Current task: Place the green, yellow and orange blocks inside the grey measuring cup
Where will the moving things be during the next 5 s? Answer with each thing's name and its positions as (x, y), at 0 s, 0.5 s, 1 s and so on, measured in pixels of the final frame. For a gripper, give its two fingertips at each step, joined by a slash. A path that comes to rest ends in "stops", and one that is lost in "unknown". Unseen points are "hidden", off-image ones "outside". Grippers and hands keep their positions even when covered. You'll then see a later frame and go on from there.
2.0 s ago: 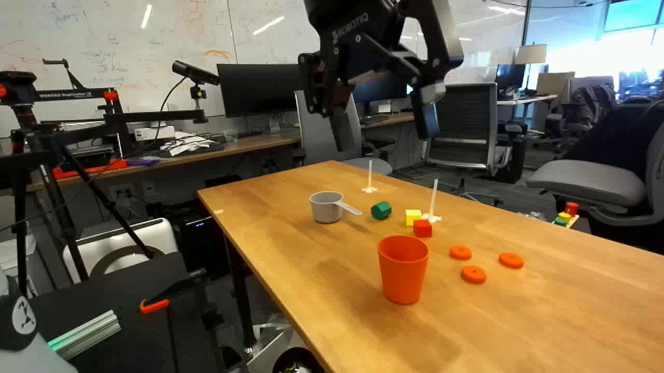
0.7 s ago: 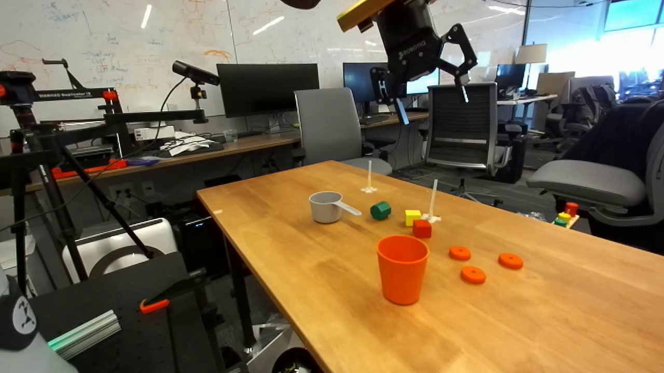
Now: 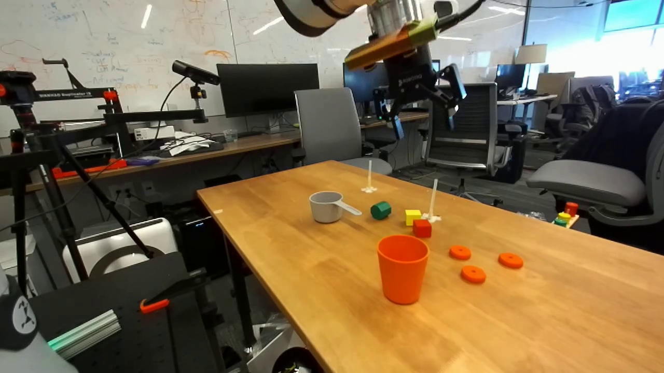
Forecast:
green block: (381, 210) (381, 210) (381, 210) (381, 210) (381, 210) (386, 211) (388, 205) (373, 173) (322, 156) (321, 172) (335, 190)
gripper: (449, 131)/(402, 140) (409, 173)/(375, 171) (393, 200)/(364, 192) (385, 203)/(358, 194) (389, 210)/(362, 200) (397, 217)/(376, 213) (397, 214)/(383, 213) (383, 168)/(370, 169) (330, 160)/(317, 160) (331, 175)/(317, 176) (343, 192)/(328, 193)

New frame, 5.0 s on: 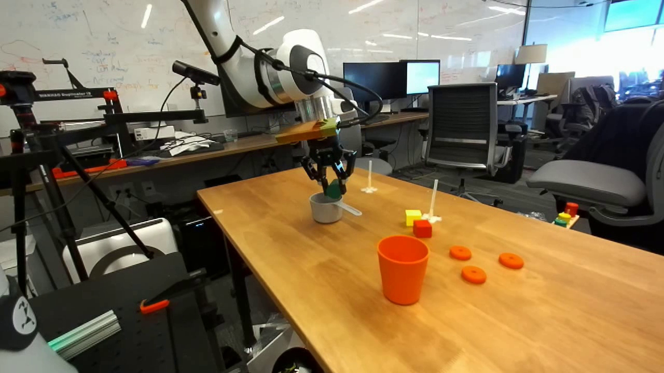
yellow block: (413, 218) (413, 218) (413, 218) (413, 218) (413, 218) (413, 218) (413, 218) (413, 218) (413, 217) (406, 207) (379, 172)
gripper: (343, 192)/(328, 193) (342, 193)/(322, 194) (375, 166)/(342, 175) (426, 162)/(388, 171) (432, 182)/(394, 183) (434, 198)/(398, 196) (425, 208)/(389, 204) (429, 212)/(393, 207) (423, 222)/(395, 216) (420, 218)/(405, 216) (385, 173)/(372, 172)

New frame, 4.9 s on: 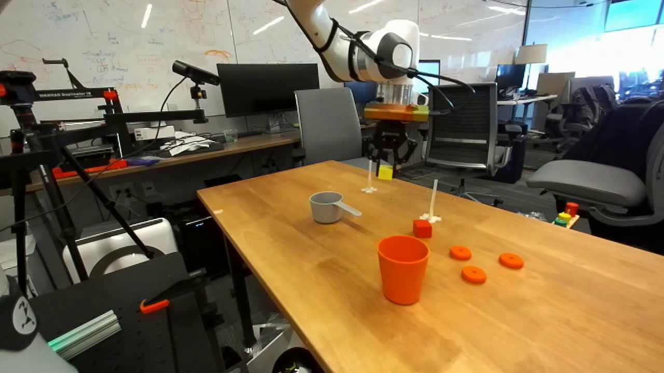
yellow block: (385, 172) (341, 172) (327, 193) (323, 202) stops
gripper: (393, 177)/(379, 176) (347, 177)/(334, 174) (328, 191)/(313, 186) (373, 188)/(339, 186) (417, 177)/(379, 182) (417, 186)/(378, 190) (423, 187)/(382, 192) (439, 192)/(398, 196) (453, 209)/(413, 212) (444, 224)/(406, 226) (428, 230)/(407, 231)

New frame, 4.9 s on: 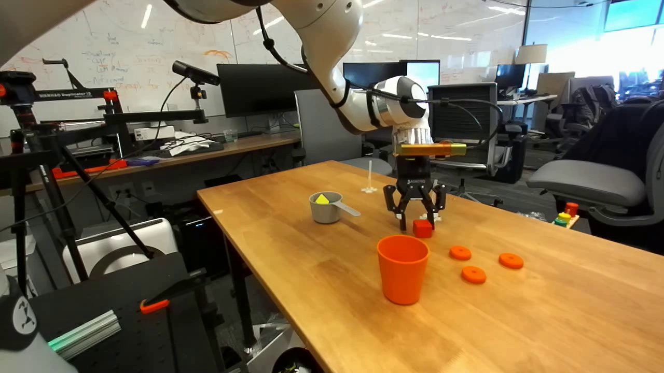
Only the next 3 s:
orange block: (422, 228) (415, 213) (375, 163) (346, 180) (322, 196) stops
gripper: (431, 229)/(405, 230) (425, 215)/(409, 215) (382, 163)/(368, 164) (334, 181)/(321, 180) (329, 197)/(314, 195) (350, 168)/(316, 166) (333, 101)/(297, 106)

